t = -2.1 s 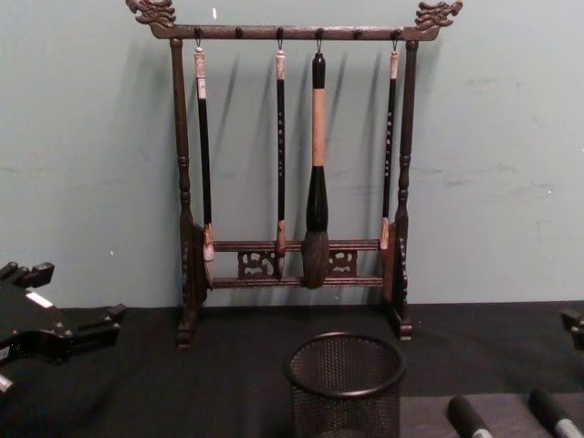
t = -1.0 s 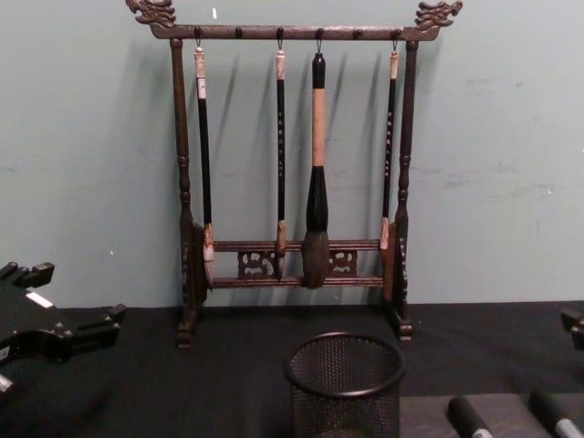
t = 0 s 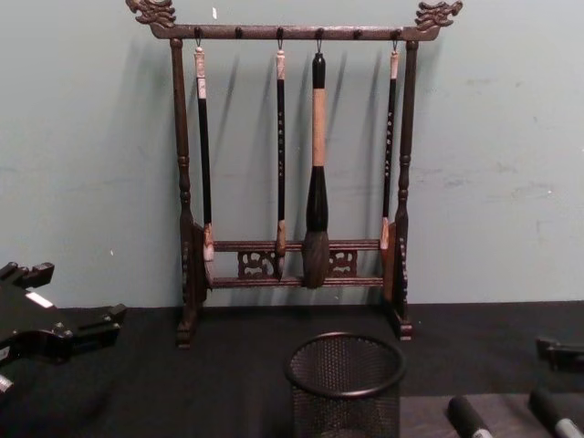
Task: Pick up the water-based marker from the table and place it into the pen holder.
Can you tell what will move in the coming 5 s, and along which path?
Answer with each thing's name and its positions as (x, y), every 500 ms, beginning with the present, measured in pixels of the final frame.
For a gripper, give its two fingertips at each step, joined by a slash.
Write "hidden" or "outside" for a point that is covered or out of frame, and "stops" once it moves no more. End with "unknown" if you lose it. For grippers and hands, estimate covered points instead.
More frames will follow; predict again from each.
silver marker with black cap: (578, 436) (578, 436) (578, 436) (578, 436) (578, 436) (579, 402) (562, 298) (484, 214) (366, 218) (309, 268) (316, 325)
robot's right gripper: (546, 347)/outside (542, 409)/outside outside outside outside (568, 426)/(581, 421) (552, 271)/(565, 266) (465, 185)/(476, 179) (326, 201)/(337, 196) (286, 257)/(297, 252) (287, 285)/(298, 280)

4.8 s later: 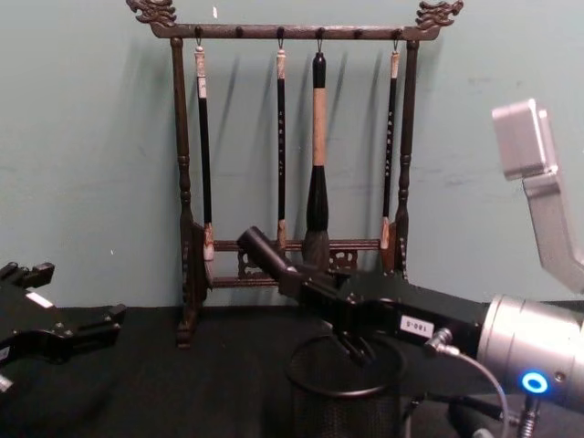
silver marker with black cap: (307, 297) (329, 369) (323, 384) stops
robot's right gripper: (286, 280)/(297, 275) (281, 285)/(300, 276) (267, 291)/(311, 269) (277, 264)/(328, 242) (376, 213)/(430, 197) (456, 265)/(514, 244) (472, 359)/(530, 333) (460, 428)/(517, 397) outside/(508, 415) outside/(506, 419) outside/(506, 420)

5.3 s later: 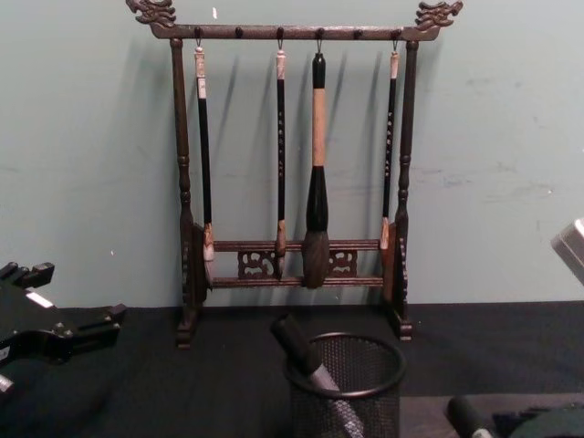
silver marker with black cap: (492, 436) (495, 436) (503, 395) (511, 352) (485, 283) (443, 226) (380, 231) (335, 249) (317, 287) (313, 306) (333, 354)
robot's right gripper: outside/(501, 422) outside/(487, 431) (476, 432)/(488, 425) (481, 338)/(494, 332) (469, 249)/(482, 244) (418, 204)/(431, 200) (358, 202)/(370, 197) (300, 230)/(312, 225) (288, 269)/(301, 264) (288, 289)/(301, 284) (279, 289)/(305, 280)

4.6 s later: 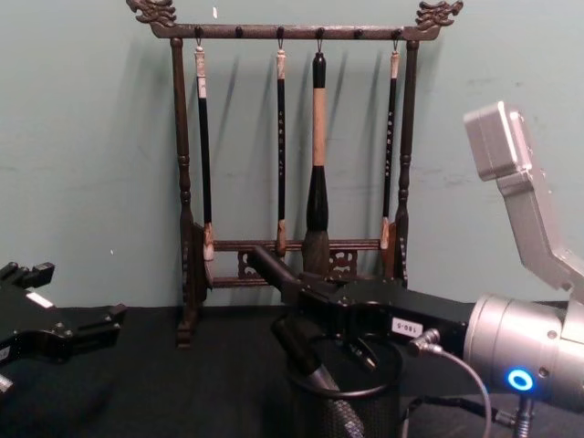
silver marker with black cap: (313, 308) (338, 365) stops
robot's right gripper: (288, 289)/(301, 284) (276, 290)/(307, 278) (264, 296)/(320, 275) (278, 263)/(333, 245) (349, 212)/(405, 198) (428, 240)/(486, 224) (459, 315)/(519, 299) (463, 348)/(523, 333) stops

